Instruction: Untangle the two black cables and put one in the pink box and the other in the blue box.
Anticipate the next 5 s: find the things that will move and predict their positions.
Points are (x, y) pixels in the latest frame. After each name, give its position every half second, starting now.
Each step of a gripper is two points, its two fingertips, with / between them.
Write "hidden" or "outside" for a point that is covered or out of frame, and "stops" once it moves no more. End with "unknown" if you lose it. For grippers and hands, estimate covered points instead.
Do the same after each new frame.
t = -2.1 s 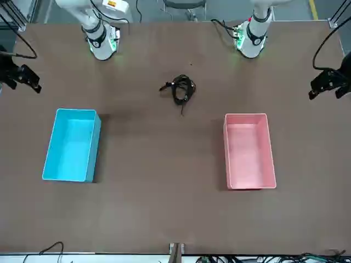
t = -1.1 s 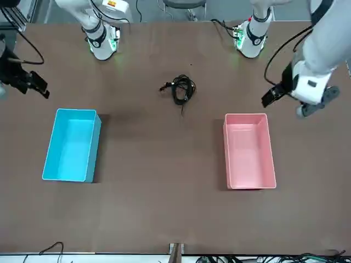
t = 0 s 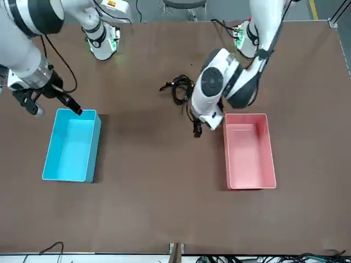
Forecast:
coiled thick black cable: (183, 92) (183, 92) (183, 92) (183, 92) (183, 92) (183, 93) (185, 96) (190, 109) (194, 122) (181, 119) (171, 111)
bundled thin black cable: (178, 85) (178, 85) (178, 85) (178, 85) (178, 85) (178, 86) (180, 89) (185, 101) (184, 116) (171, 111) (161, 102)
left gripper: (78, 115)/(82, 111) (89, 126)/(94, 122) (94, 128)/(99, 125) (95, 129)/(101, 125) (96, 129)/(101, 125) (96, 129)/(101, 125) (96, 129)/(101, 125) (97, 129)/(103, 125) (107, 127)/(113, 123) (128, 123)/(135, 120) (140, 122)/(146, 119)
right gripper: (194, 136)/(200, 137) (183, 123)/(189, 123) (182, 113)/(188, 113) (182, 111)/(189, 111) (181, 108)/(189, 109) (181, 107)/(188, 108) (183, 108)/(188, 109) (191, 121)/(196, 123) (199, 138)/(205, 139) (186, 136)/(193, 136) (176, 128)/(182, 128)

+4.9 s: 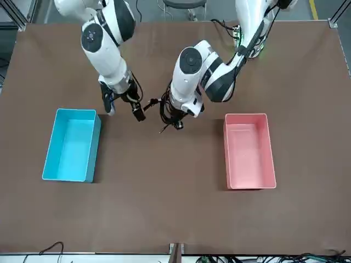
coiled thick black cable: (171, 111) (169, 110) (170, 110) (170, 110) (170, 110) (173, 111) (190, 116) (211, 122) (233, 128) (257, 142) (251, 145)
bundled thin black cable: (161, 102) (160, 101) (160, 101) (160, 101) (160, 102) (161, 102) (143, 105) (122, 109) (100, 113) (78, 117) (71, 124)
left gripper: (139, 122)/(145, 118) (145, 123)/(151, 120) (148, 124)/(153, 121) (150, 120)/(156, 117) (149, 117)/(154, 114) (147, 117)/(153, 114) (127, 121)/(133, 118) (102, 126)/(108, 122) (77, 130)/(83, 127) (56, 138)/(62, 133) (52, 147)/(56, 142)
right gripper: (176, 128)/(182, 128) (175, 127)/(181, 128) (176, 128)/(182, 128) (176, 128)/(182, 128) (177, 128)/(183, 128) (179, 129)/(185, 129) (196, 137)/(202, 137) (217, 146)/(223, 147) (238, 156)/(244, 158) (264, 169)/(270, 170) (258, 168)/(264, 169)

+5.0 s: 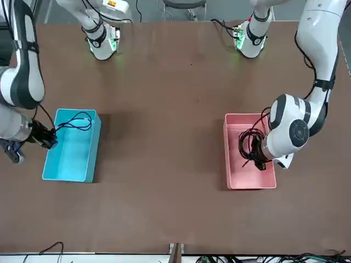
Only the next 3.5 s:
coiled thick black cable: (251, 145) (251, 157) (251, 162) stops
bundled thin black cable: (71, 124) (72, 131) (70, 135) (70, 142) (72, 149) (72, 155) stops
left gripper: (52, 147)/(56, 142) (55, 154)/(59, 149) (55, 158)/(59, 153) (56, 159)/(60, 155) (59, 161)/(63, 156) (63, 163)/(66, 158) (49, 140)/(52, 135) (37, 114)/(39, 108)
right gripper: (258, 168)/(264, 169) (264, 170)/(272, 169) (269, 156)/(277, 158) (273, 127)/(279, 132) (282, 104)/(285, 109) (293, 86)/(296, 92) (296, 92)/(298, 98) (295, 94)/(297, 100)

